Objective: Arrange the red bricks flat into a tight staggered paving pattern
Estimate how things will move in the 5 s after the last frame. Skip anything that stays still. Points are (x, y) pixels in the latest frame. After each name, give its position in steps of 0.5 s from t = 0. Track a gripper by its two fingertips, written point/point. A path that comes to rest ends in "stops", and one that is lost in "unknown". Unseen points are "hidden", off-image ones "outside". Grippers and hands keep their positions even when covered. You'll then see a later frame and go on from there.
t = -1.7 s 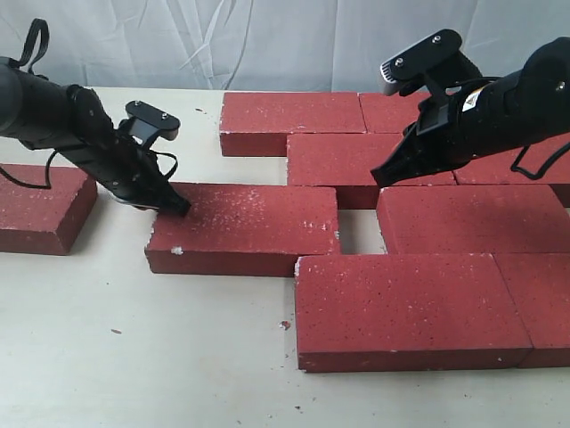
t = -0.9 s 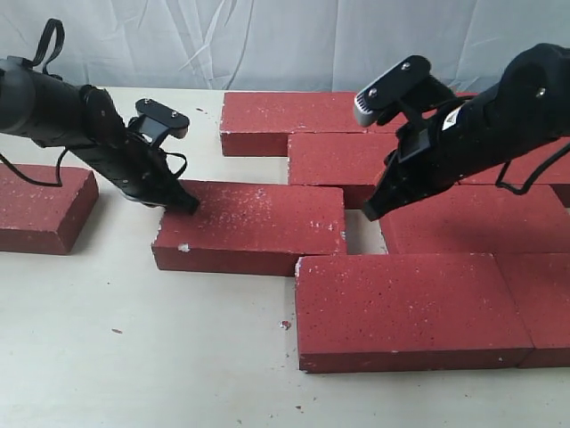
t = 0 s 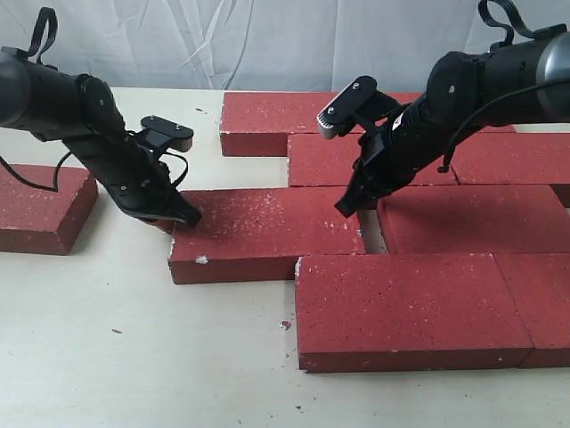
red brick with white chips: (268, 234) (279, 233) (291, 233) stops
red brick: (0, 208) (0, 208) (0, 208) (0, 208) (0, 208) (0, 208) (0, 208) (0, 208) (4, 206) (17, 201) (68, 189)
robot's left gripper: (177, 231)/(177, 231) (200, 222)/(200, 222) (178, 229)/(179, 229) (207, 242)/(208, 242) (189, 237)/(190, 237) (166, 214)/(167, 214) (124, 127)/(125, 127) outside outside outside outside
robot's right gripper: (354, 191)/(354, 191) (361, 170)/(361, 170) (362, 172)/(362, 172) (362, 172)/(362, 172) (366, 189)/(366, 189) (362, 179)/(362, 179) (358, 178)/(358, 178) (355, 178)/(355, 178) stops

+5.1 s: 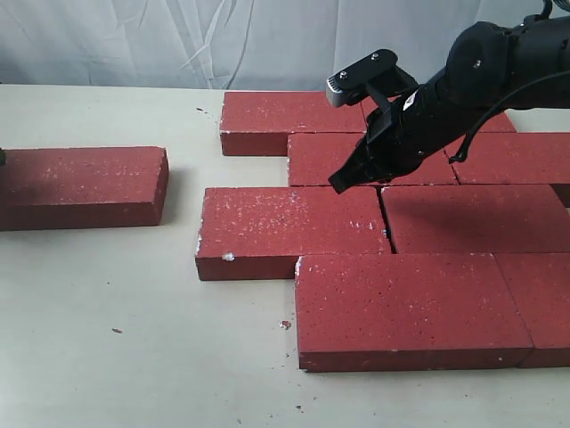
red brick: (79, 187) (84, 186) (86, 186) (89, 186) (95, 184) (108, 180) (120, 176) (125, 174) stops
robot's left gripper: outside outside outside outside (12, 190)/(13, 190) (27, 184)/(27, 184) (51, 185)/(51, 185) (32, 173)/(33, 173) (49, 180)/(49, 180) (55, 173)/(55, 173) (30, 177)/(31, 177)
robot's right gripper: (354, 175)/(354, 175) (348, 170)/(348, 170) (236, 118)/(236, 118) (187, 160)/(187, 160) (183, 170)/(183, 170) (211, 163)/(211, 163) (223, 172)/(223, 172) (228, 179)/(228, 179) (208, 153)/(208, 153) (208, 152)/(208, 152) (165, 191)/(165, 191)

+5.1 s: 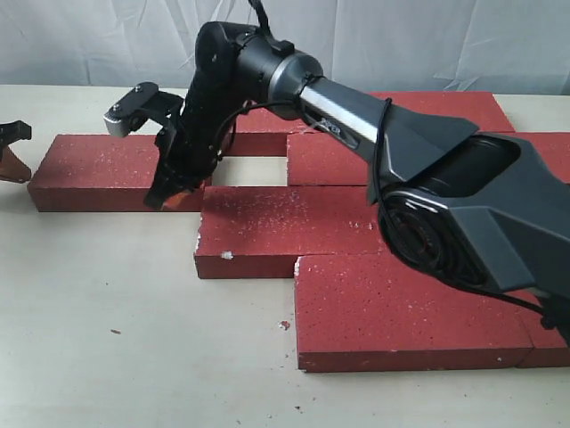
red brick: (124, 172) (127, 171) (130, 169) (134, 168) (131, 165) (130, 168) (133, 169) (136, 170) (140, 171) (159, 171) (172, 171)
robot's left gripper: (30, 177)/(31, 177) (50, 175)/(51, 175) (52, 174)/(52, 173) (66, 172)/(66, 172) (57, 165)/(57, 165) (54, 165)/(54, 165) (49, 162)/(49, 162) (55, 167)/(55, 166) (63, 167)/(63, 167) (79, 171)/(79, 171) (90, 171)/(90, 171)
robot's right gripper: (165, 202)/(165, 202) (172, 194)/(172, 194) (209, 125)/(209, 125) (245, 115)/(245, 115) (230, 138)/(230, 138) (226, 168)/(226, 168) (218, 172)/(218, 172) (219, 173)/(219, 173) (232, 174)/(232, 174) (268, 143)/(268, 143) (294, 96)/(294, 96)

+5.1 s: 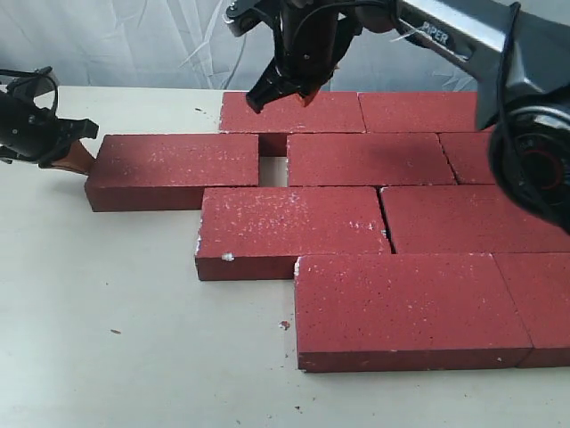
red brick: (175, 171) (188, 170) (201, 170) stops
robot's left gripper: (97, 171)/(97, 171) (105, 169)/(105, 169) (130, 166)/(131, 166) (123, 175)/(123, 175) (48, 99)/(48, 99) (3, 89)/(4, 89) outside (20, 105)/(21, 105) outside outside outside
robot's right gripper: (300, 102)/(300, 102) (363, 115)/(363, 115) (437, 121)/(437, 121) (436, 117)/(436, 117) (437, 84)/(437, 84) (540, 108)/(540, 108) outside outside outside outside outside

